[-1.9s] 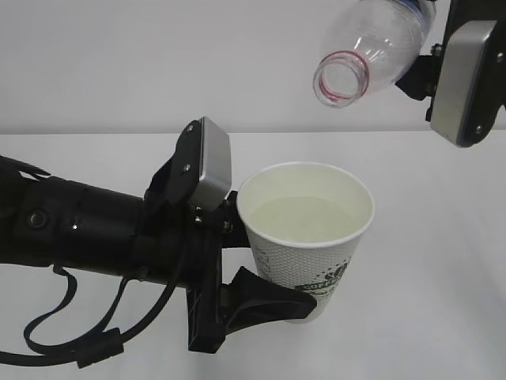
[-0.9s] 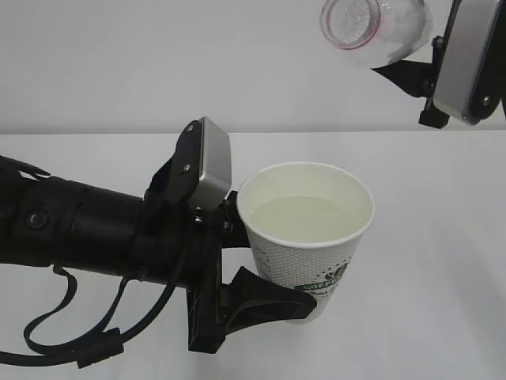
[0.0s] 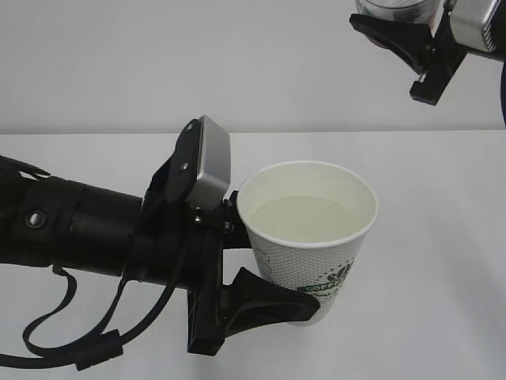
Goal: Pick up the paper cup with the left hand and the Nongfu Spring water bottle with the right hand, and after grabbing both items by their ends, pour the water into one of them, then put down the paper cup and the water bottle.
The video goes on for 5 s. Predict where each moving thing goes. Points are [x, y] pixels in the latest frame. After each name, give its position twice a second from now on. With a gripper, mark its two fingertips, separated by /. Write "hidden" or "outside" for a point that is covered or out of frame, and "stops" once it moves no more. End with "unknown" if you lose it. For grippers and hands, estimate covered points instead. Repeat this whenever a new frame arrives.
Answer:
clear water bottle with red label: [398, 0] [410, 0] [431, 0] [459, 1] [474, 11] [479, 43] [483, 77] [488, 105] [480, 108] [474, 116] [469, 127]
robot's right gripper: [358, 25]/outside outside outside outside outside [452, 33]/[493, 27] [451, 77]/[492, 69] [455, 112]/[497, 105] [447, 130]/[487, 123] [431, 145]/[469, 139] [420, 164]/[456, 158]

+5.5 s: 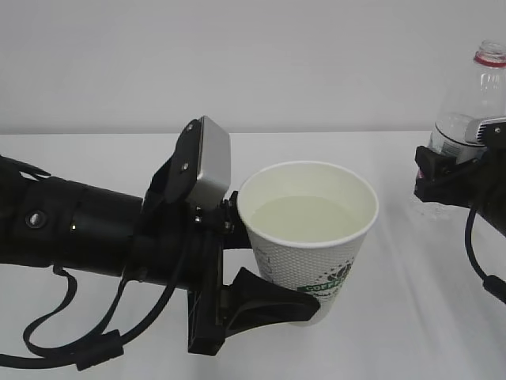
white paper cup: [307, 237] [297, 210] [287, 183] [240, 145] [195, 111] [146, 81] [96, 63] [79, 77] [73, 98] [66, 120] [74, 149]
robot's left gripper: [295, 246]/[307, 298] [290, 234]/[305, 283] [286, 198]/[305, 242] [235, 159]/[257, 190] [195, 131]/[219, 156] [149, 101]/[177, 119] [93, 84]/[126, 95] [74, 101]/[108, 107] [61, 123]/[95, 124] [56, 144]/[91, 144] [67, 169]/[99, 169]

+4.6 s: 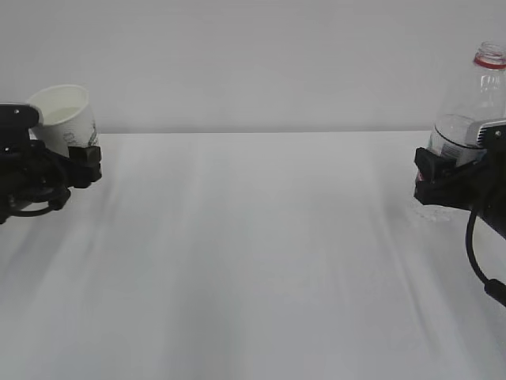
white paper cup: [68, 127] [77, 154] [86, 164] stops
clear water bottle with red label: [463, 137] [463, 137] [463, 137] [463, 137] [463, 137] [463, 137] [463, 137] [463, 137] [463, 138] [456, 147] [441, 155]
robot's left gripper: [59, 150]/[93, 150] [69, 173]/[101, 174] [79, 179]/[110, 182] [80, 179]/[111, 181] [77, 172]/[118, 173] [75, 171]/[116, 171] [65, 182]/[108, 183] [43, 189]/[88, 190] [23, 179]/[70, 183] [9, 193]/[56, 197] [10, 198]/[55, 202]
robot's right gripper: [418, 160]/[454, 153] [418, 160]/[454, 153] [418, 160]/[454, 153] [418, 160]/[454, 153] [418, 160]/[454, 153] [418, 160]/[454, 153] [418, 160]/[454, 153] [418, 160]/[454, 153] [419, 160]/[454, 153] [415, 171]/[450, 164] [404, 176]/[437, 169]

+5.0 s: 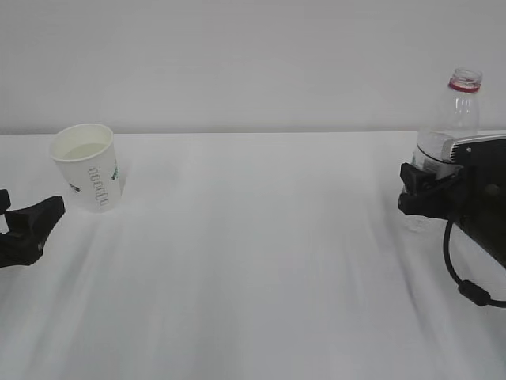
clear water bottle with red label: [441, 154] [436, 157] [430, 161] stops
robot's left gripper: [10, 198]/[55, 202] [11, 198]/[55, 202] [12, 198]/[56, 203] [12, 198]/[56, 203] [9, 200]/[54, 204] outside/[27, 185] outside outside outside outside outside
robot's right gripper: [405, 175]/[438, 169] [390, 184]/[428, 175] [386, 202]/[429, 191] [405, 202]/[451, 192] [425, 202]/[471, 191] [435, 180]/[483, 169] [456, 160]/outside [480, 145]/outside outside outside outside

